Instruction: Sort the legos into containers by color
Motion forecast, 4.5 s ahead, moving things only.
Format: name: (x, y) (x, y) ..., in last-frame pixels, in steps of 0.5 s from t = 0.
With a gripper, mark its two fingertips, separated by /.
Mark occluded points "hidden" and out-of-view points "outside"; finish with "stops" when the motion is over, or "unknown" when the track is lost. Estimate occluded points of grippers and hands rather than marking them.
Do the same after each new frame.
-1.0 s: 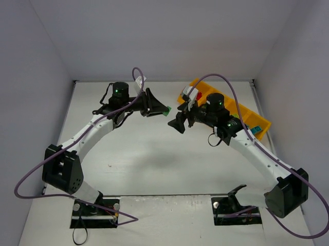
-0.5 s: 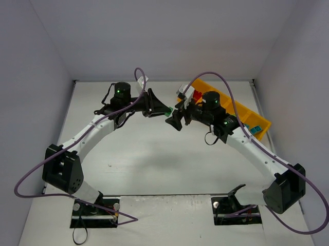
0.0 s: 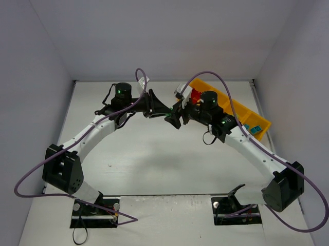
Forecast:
green lego brick: (169, 112) (169, 112) (171, 118) (190, 112) (208, 106) hidden (210, 105) stops
robot's left gripper: (170, 112)/(171, 111) (170, 113)/(171, 111) (161, 116)/(167, 113) (129, 116)/(139, 115) (106, 131)/(119, 130) (101, 134)/(117, 132) (92, 121)/(111, 118) (77, 105)/(99, 101) (69, 110)/(92, 105) (70, 111)/(92, 105)
robot's right gripper: (164, 119)/(171, 108) (166, 116)/(169, 112) (169, 120)/(172, 117) (196, 108)/(200, 107) (205, 101)/(209, 101) (204, 103)/(214, 103) (222, 74)/(243, 75) (240, 92)/(265, 92) (246, 101)/(272, 102) (246, 102)/(272, 103)

